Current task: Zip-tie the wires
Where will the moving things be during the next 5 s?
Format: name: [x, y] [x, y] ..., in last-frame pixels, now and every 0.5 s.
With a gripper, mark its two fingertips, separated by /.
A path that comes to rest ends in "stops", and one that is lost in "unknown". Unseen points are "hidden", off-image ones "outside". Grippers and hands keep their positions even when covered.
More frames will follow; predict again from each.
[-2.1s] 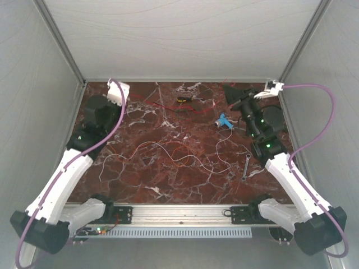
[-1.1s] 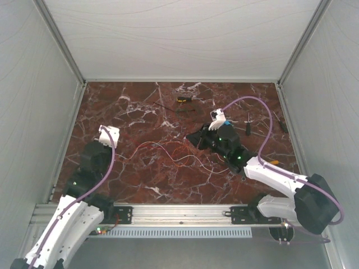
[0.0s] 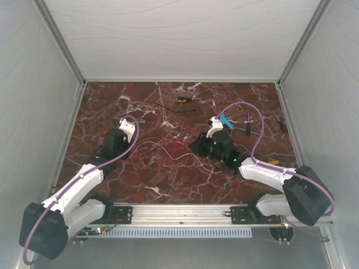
red wire: [184, 114] [184, 114] [184, 114] [184, 114] [184, 114] [184, 114] [184, 114] [182, 107] [178, 67] [174, 59] [170, 80]
green wire: [188, 110] [188, 110] [188, 110] [188, 110] hidden hidden hidden [185, 105] [182, 84] [178, 84] [172, 103]
robot's left gripper: [114, 144]/[125, 148] [112, 143]/[130, 150] [107, 137]/[128, 141] [104, 135]/[126, 136] [108, 134]/[129, 136] [109, 134]/[130, 136] stops
robot's right gripper: [189, 146]/[192, 145] [187, 146]/[197, 145] [186, 140]/[200, 136] [180, 118]/[196, 113] [179, 121]/[190, 113] [184, 124]/[190, 117] [186, 120]/[186, 120] [184, 93]/[185, 92] [183, 58]/[184, 57] [183, 6]/[185, 6] [175, 66]/[176, 66]

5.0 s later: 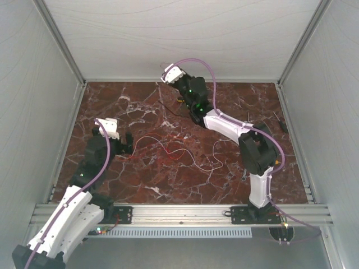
red wire: [169, 81] [174, 28] [171, 31] [174, 56] [159, 77] [153, 76] [145, 73] [161, 89] [156, 121] [157, 136] [154, 144]
robot's left gripper: [112, 134]/[132, 137] [113, 134]/[134, 137] [125, 130]/[144, 137] [136, 120]/[151, 129] [155, 115]/[165, 128] [154, 113]/[165, 124] [153, 111]/[153, 111] [131, 113]/[131, 113] [119, 122]/[119, 122] [123, 134]/[123, 134] [121, 150]/[121, 150]
robot's right gripper: [175, 66]/[176, 65] [179, 11]/[181, 10] [175, 24]/[177, 23] [172, 43]/[174, 42] [162, 72]/[163, 71] [155, 79]/[157, 77] [155, 80]/[157, 78] [181, 100]/[182, 99] [187, 124]/[188, 123] [186, 143]/[187, 142] [181, 155]/[182, 154]

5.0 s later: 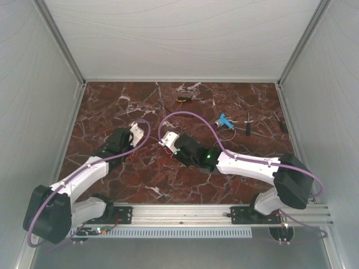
robot's left gripper: [121, 150]/[121, 150] [118, 153]/[123, 156] [116, 150]/[129, 159] [115, 140]/[130, 148] [113, 131]/[133, 140] [104, 123]/[126, 127] [97, 125]/[120, 125] stops
robot's right gripper: [181, 155]/[182, 154] [178, 157]/[179, 156] [179, 155]/[179, 154] [179, 156]/[180, 155] [176, 161]/[184, 151] [172, 144]/[188, 129] [169, 106]/[187, 97] [169, 95]/[178, 94] [167, 103]/[174, 105] [167, 106]/[171, 108] [166, 107]/[167, 107]

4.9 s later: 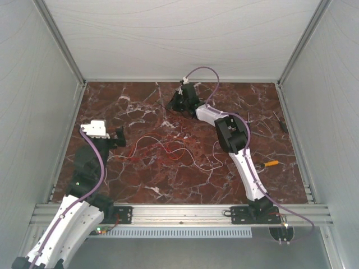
green wire: [171, 106] [165, 95] [158, 74] [155, 68] [184, 101] [188, 127] [186, 136] [191, 133] [185, 122] [176, 113] [158, 124]
robot's left gripper: [99, 124]/[122, 125] [100, 125]/[123, 126] [100, 125]/[123, 126] [111, 123]/[132, 128] [137, 122]/[150, 139] [155, 122]/[159, 142] [172, 127]/[172, 142] [185, 137]/[185, 137] [144, 110]/[144, 110] [106, 113]/[106, 113] [108, 121]/[108, 121]
robot's right gripper: [166, 107]/[167, 107] [161, 95]/[162, 95] [157, 63]/[157, 63] [165, 55]/[166, 54] [190, 85]/[191, 84] [195, 108]/[196, 106] [198, 113]/[198, 112] [198, 116]/[199, 114] [217, 104]/[218, 103] [220, 107]/[221, 106] [193, 129]/[194, 129]

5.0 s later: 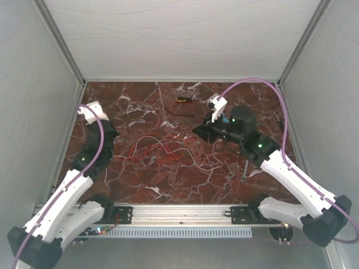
green wire: [158, 124] [151, 130] [150, 132] stops
black zip tie: [173, 114] [173, 114] [173, 114] [173, 114] [173, 114] [173, 114] [173, 114] [173, 114] [173, 114] [179, 114] [189, 116]
robot's left gripper: [108, 121]/[108, 121] [100, 123]/[101, 123] [108, 123]/[108, 123] [111, 128]/[113, 127] [106, 131]/[117, 127] [96, 125]/[116, 119] [97, 128]/[119, 125] [99, 127]/[120, 125] stops
robot's right gripper: [192, 131]/[193, 130] [178, 139]/[179, 138] [177, 139]/[178, 138] [177, 144]/[179, 143] [174, 145]/[183, 141] [177, 130]/[192, 123] [181, 117]/[195, 109] [188, 115]/[195, 112] [190, 116]/[195, 114] [192, 115]/[193, 114] [190, 118]/[191, 117]

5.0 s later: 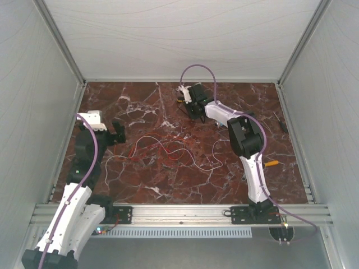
black zip tie: [190, 116] [182, 108] [167, 128] [149, 140] [141, 136] [140, 135] [147, 133] [149, 138] [148, 139] stops
robot's left gripper: [102, 127]/[123, 125] [104, 126]/[124, 125] [117, 123]/[131, 117] [132, 125]/[138, 120] [136, 124]/[138, 123] [138, 124]/[138, 124] [151, 122]/[151, 122] [154, 129]/[154, 129] [153, 130]/[153, 130] [153, 132]/[153, 132] [153, 133]/[153, 133]
robot's right gripper: [190, 118]/[191, 117] [182, 110]/[183, 109] [170, 132]/[171, 130] [167, 142]/[168, 141] [166, 140]/[167, 139] [162, 151]/[175, 132] [181, 159]/[187, 138] [164, 169]/[166, 148] [152, 166]/[153, 154] [147, 167]/[148, 162] [145, 168]/[145, 166]

